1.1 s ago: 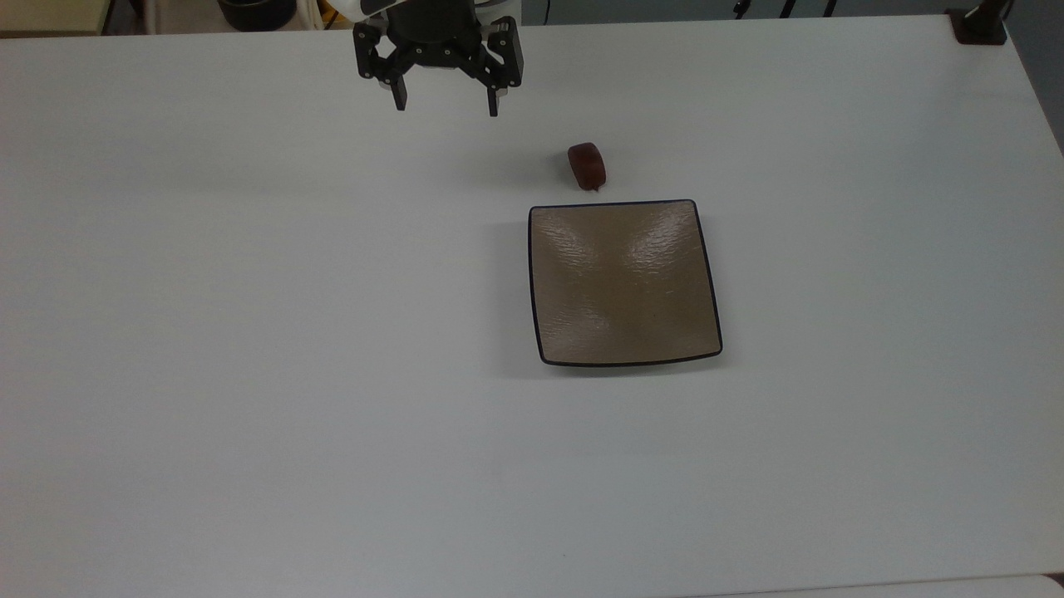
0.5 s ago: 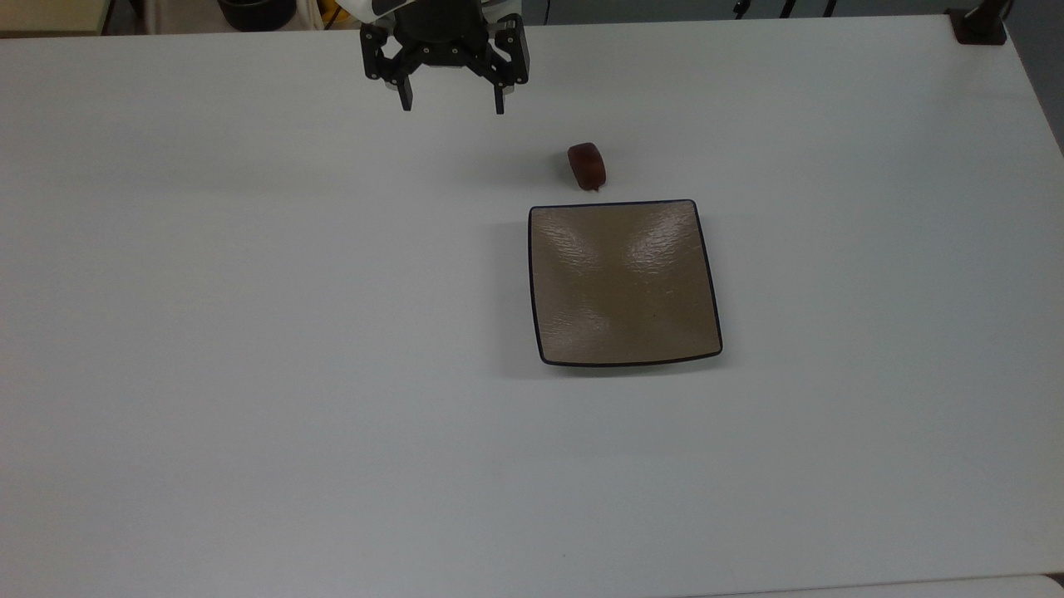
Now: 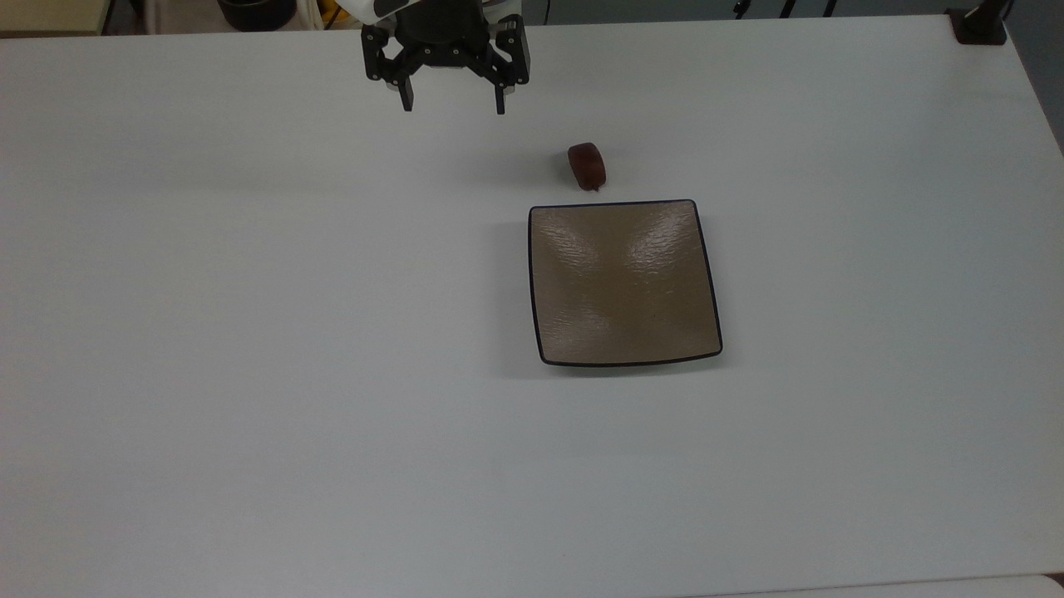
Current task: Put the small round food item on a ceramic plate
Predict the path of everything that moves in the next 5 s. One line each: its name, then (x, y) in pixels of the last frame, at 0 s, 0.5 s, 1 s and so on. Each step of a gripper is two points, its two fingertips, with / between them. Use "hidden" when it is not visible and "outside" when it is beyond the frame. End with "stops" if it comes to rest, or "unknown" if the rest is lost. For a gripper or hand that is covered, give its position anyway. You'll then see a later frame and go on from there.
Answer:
small reddish-brown sausage: (587, 166) (587, 166) (587, 166) (587, 166) (587, 166) (587, 166) (588, 167) (590, 167) (593, 170) (592, 203) (589, 261)
gripper: (412, 106)/(496, 108) (415, 108)/(498, 109) (488, 124)/(564, 117) (520, 146)/(591, 136) (535, 162)/(602, 149) (549, 179)/(612, 165) (566, 185)/(605, 175) (572, 185)/(598, 178) (581, 181)/(609, 175) (576, 209)/(606, 203) (573, 272)/(608, 271)

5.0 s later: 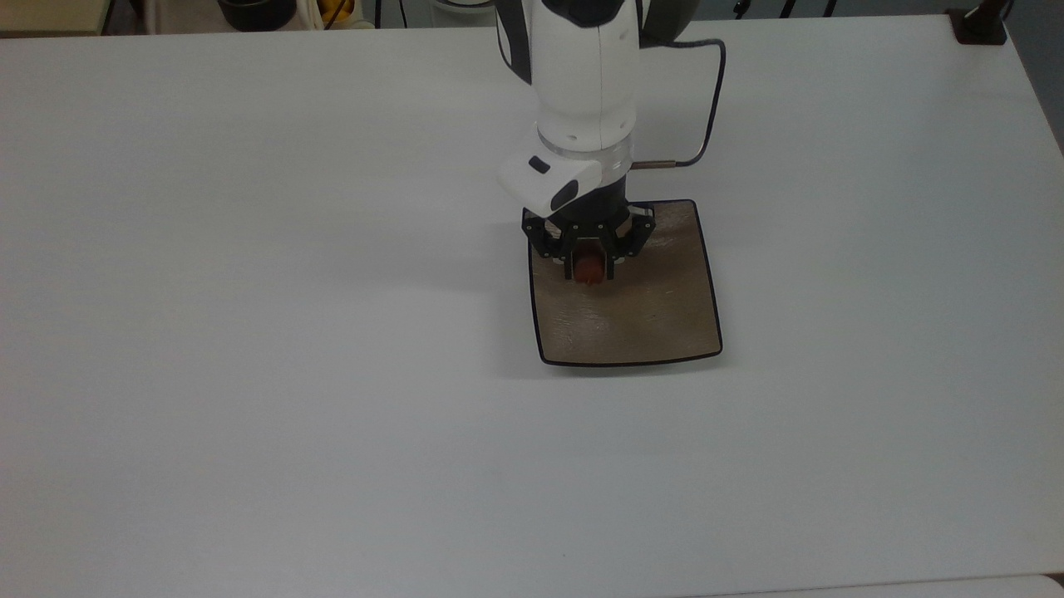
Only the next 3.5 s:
small reddish-brown sausage: (588, 262) (620, 289) (599, 277) stops
gripper: (572, 272)/(608, 272) (545, 276)/(620, 275) (529, 218)/(603, 220) (504, 102)/(584, 105) (444, 79)/(527, 80) (433, 81)/(516, 82) (374, 83)/(456, 88) (362, 82)/(445, 88)

